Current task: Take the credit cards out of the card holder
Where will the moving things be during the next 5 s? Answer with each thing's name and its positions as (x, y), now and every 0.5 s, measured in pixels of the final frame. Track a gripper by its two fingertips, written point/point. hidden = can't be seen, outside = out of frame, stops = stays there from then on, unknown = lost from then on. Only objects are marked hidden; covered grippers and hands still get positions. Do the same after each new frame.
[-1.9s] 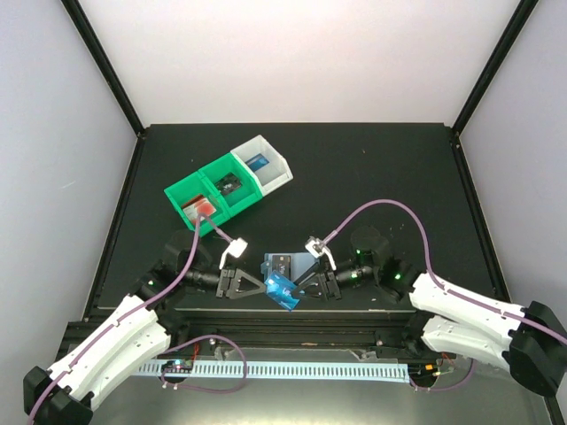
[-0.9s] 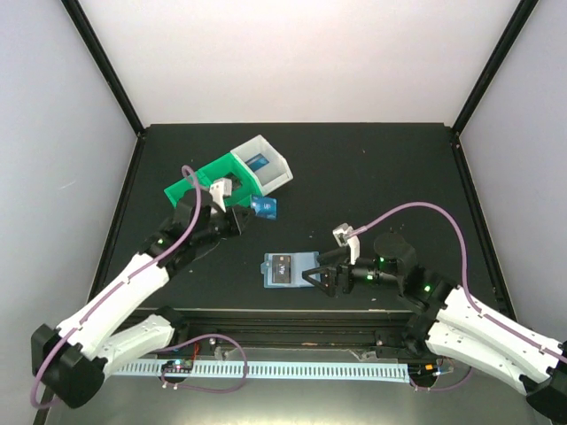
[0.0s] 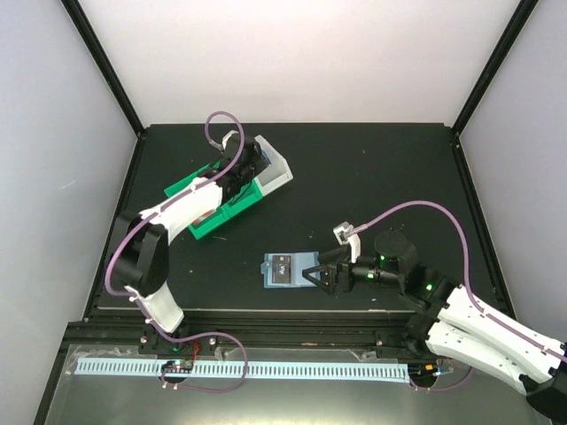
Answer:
left gripper: (259, 157)/(260, 160) (258, 158)/(260, 161) (257, 159)/(259, 162) (257, 160)/(259, 162) (256, 160)/(259, 163) (254, 159)/(261, 165) (262, 138)/(266, 147) (267, 164)/(268, 171) (262, 225)/(263, 230) (269, 251)/(269, 255) (278, 255)/(278, 259)
right gripper: (302, 271)/(302, 274) (301, 269)/(301, 273) (299, 267)/(299, 271) (299, 265)/(299, 269) (301, 264)/(301, 268) (305, 264)/(305, 268) (308, 262)/(308, 267) (311, 262)/(311, 267) (308, 263)/(308, 267) (299, 266)/(299, 270) (290, 269)/(290, 273)

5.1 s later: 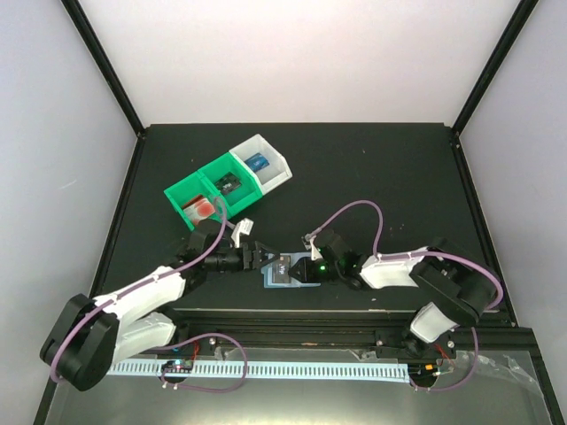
black credit card: (281, 269) (281, 269) (281, 269) (281, 269) (281, 269) (281, 269) (285, 268) (287, 267) (287, 267) (290, 267) (295, 267)
right gripper: (288, 270)/(288, 274) (288, 272)/(288, 274) (289, 272)/(289, 274) (289, 271)/(289, 274) (287, 271)/(287, 274) (288, 270)/(288, 273) (292, 270)/(292, 273) (293, 269)/(293, 272) (294, 269)/(294, 272) (297, 269)/(297, 272) (300, 268)/(300, 270)

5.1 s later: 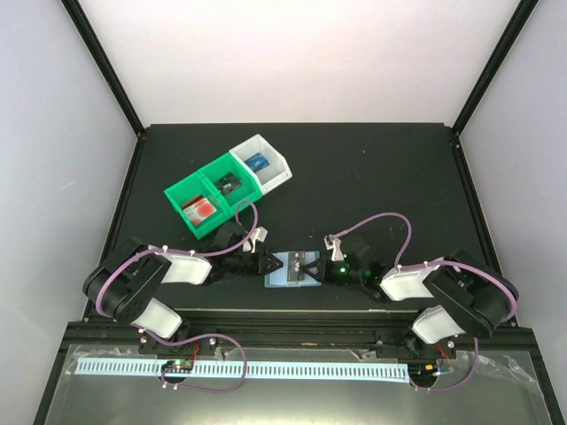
black credit card: (296, 267) (304, 265) (300, 277) (294, 287) (293, 291) (291, 291) (289, 286) (280, 272) (251, 237) (222, 206) hidden
left gripper: (283, 263)/(283, 266) (284, 262)/(284, 264) (283, 261)/(283, 265) (281, 268)/(280, 273) (279, 277)/(277, 283) (280, 280)/(278, 284) (277, 277)/(276, 280) (268, 266)/(268, 269) (240, 237)/(241, 240) (217, 210)/(218, 212) (215, 195)/(217, 197)
right gripper: (301, 267)/(301, 270) (309, 267)/(309, 270) (306, 278)/(307, 281) (302, 286)/(303, 289) (301, 288)/(302, 291) (300, 288)/(301, 291) (298, 284)/(299, 288) (296, 278)/(296, 282) (300, 272)/(300, 276) stops

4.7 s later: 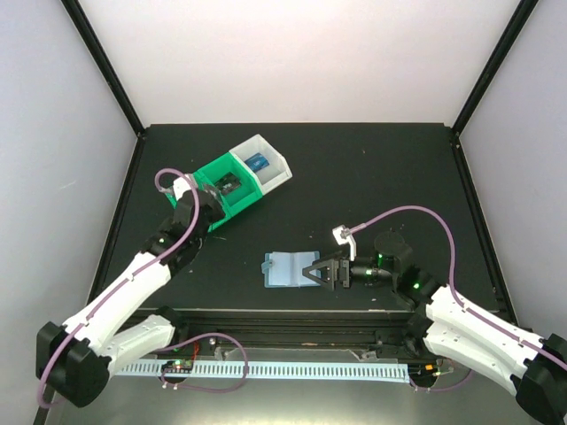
black credit card: (213, 194) hidden hidden hidden hidden hidden hidden hidden hidden (228, 183) (228, 183)
left gripper: (211, 198)/(213, 201) (218, 192)/(220, 194) (226, 185)/(228, 187) (230, 181)/(233, 184) (231, 182)/(234, 185) (231, 182)/(234, 186) (229, 181)/(236, 187) (234, 173)/(239, 180) (246, 175)/(248, 184) (266, 227)/(266, 232) (280, 260)/(279, 263)
right gripper: (302, 269)/(302, 273) (303, 269)/(303, 273) (304, 269)/(304, 273) (305, 269)/(305, 273) (305, 269)/(305, 272) (305, 269)/(305, 272) (306, 269)/(306, 273) (310, 270)/(310, 274) (313, 268)/(313, 273) (311, 269)/(311, 273) (308, 271)/(308, 275)

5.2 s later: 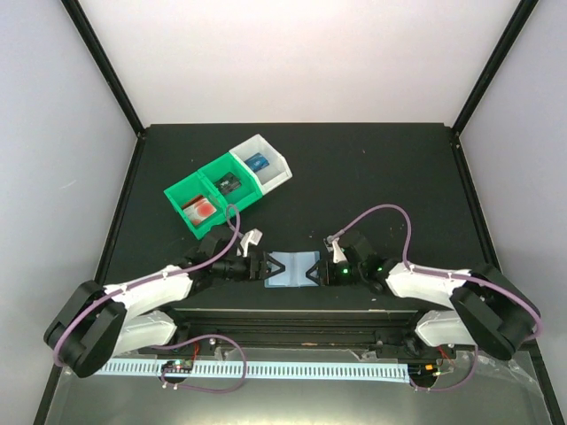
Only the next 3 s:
left gripper: (285, 267)/(284, 270) (284, 273)/(284, 275) (284, 273)/(284, 275) (283, 274)/(283, 277) (280, 269)/(279, 273) (272, 254)/(270, 262) (251, 242)/(248, 251)
right gripper: (306, 272)/(306, 275) (307, 273)/(307, 276) (308, 273)/(308, 276) (309, 273)/(309, 277) (312, 270)/(312, 274) (317, 256)/(319, 262) (332, 241)/(334, 248)

